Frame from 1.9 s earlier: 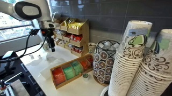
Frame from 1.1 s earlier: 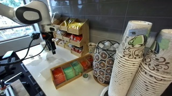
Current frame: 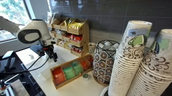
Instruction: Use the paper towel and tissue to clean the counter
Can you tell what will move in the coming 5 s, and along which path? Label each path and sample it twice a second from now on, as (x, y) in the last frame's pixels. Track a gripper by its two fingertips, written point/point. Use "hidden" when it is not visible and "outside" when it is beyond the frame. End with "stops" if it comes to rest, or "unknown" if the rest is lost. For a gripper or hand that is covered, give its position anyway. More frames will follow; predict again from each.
white paper towel: (51, 69) (51, 69) (51, 69) (51, 69) (51, 68) (48, 65) (39, 63) (34, 64) (30, 65) (27, 64) (30, 63)
gripper: (56, 61)/(52, 59) (56, 62)/(51, 59) (57, 63)/(51, 60) (56, 66)/(51, 63) (53, 67)/(51, 66) (48, 65)/(47, 65) (38, 63)/(37, 63) (34, 62)/(33, 62) (32, 62)/(30, 62) (27, 61)/(26, 61) (31, 60)/(30, 60)

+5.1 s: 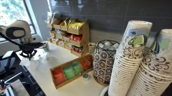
white paper towel: (30, 63) (33, 63) (34, 62) (36, 62) (36, 62) (37, 63) (37, 63) (37, 63) stops
gripper: (31, 60)/(30, 60) (35, 60)/(32, 61) (38, 56)/(29, 59) (37, 54)/(28, 57) (38, 54)/(35, 56) (38, 60)/(37, 60) (36, 63)/(35, 63) (29, 67)/(28, 67) (30, 63)/(25, 65) (38, 53)/(29, 57) (43, 52)/(37, 56)

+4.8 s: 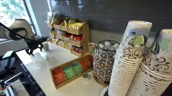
white paper towel: (37, 61) (38, 62) (37, 63) (36, 63) (32, 64) (29, 64) (28, 63) (27, 63) stops
white tissue: (48, 57) (47, 57) (46, 58) (44, 60) (41, 60) (40, 60) (39, 59) stops
gripper: (41, 52)/(34, 56) (44, 55)/(42, 57) (44, 59)/(43, 60) (42, 61)/(41, 61) (38, 62)/(37, 63) (36, 62)/(35, 62) (34, 62)/(34, 62) (32, 60)/(31, 61) (32, 60)/(31, 60) (32, 61)/(32, 61) (34, 61)/(33, 62)

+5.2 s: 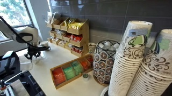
white paper towel: (26, 63) (26, 64) (26, 64) (26, 64) (26, 65) (27, 63) (31, 61) (35, 61) (37, 60) (35, 63) (28, 67)
white tissue: (38, 58) (39, 58) (39, 58) (39, 58) (39, 58) (39, 58) (41, 58) (43, 58) (45, 59) stops
small creamer cup: (40, 56) (40, 56) (40, 56) (40, 56) (40, 56) (40, 56) (42, 56) (46, 56) (49, 56) stops
gripper: (35, 61)/(32, 62) (36, 58)/(27, 60) (33, 59)/(28, 60) (26, 63)/(25, 63) (28, 63)/(28, 63) (29, 61)/(29, 61) (35, 60)/(35, 60) (41, 60)/(41, 60) (45, 60)/(45, 60) (41, 61)/(40, 61) (33, 64)/(32, 64)

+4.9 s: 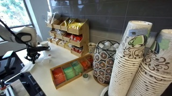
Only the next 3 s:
white paper towel: (29, 67) (26, 66) (27, 62) (32, 62) (36, 62) stops
gripper: (34, 63)/(34, 64) (30, 63)/(29, 63) (31, 60)/(30, 60) (40, 58)/(39, 58) (42, 59)/(41, 59) (41, 54)/(35, 55) (36, 48)/(27, 49)

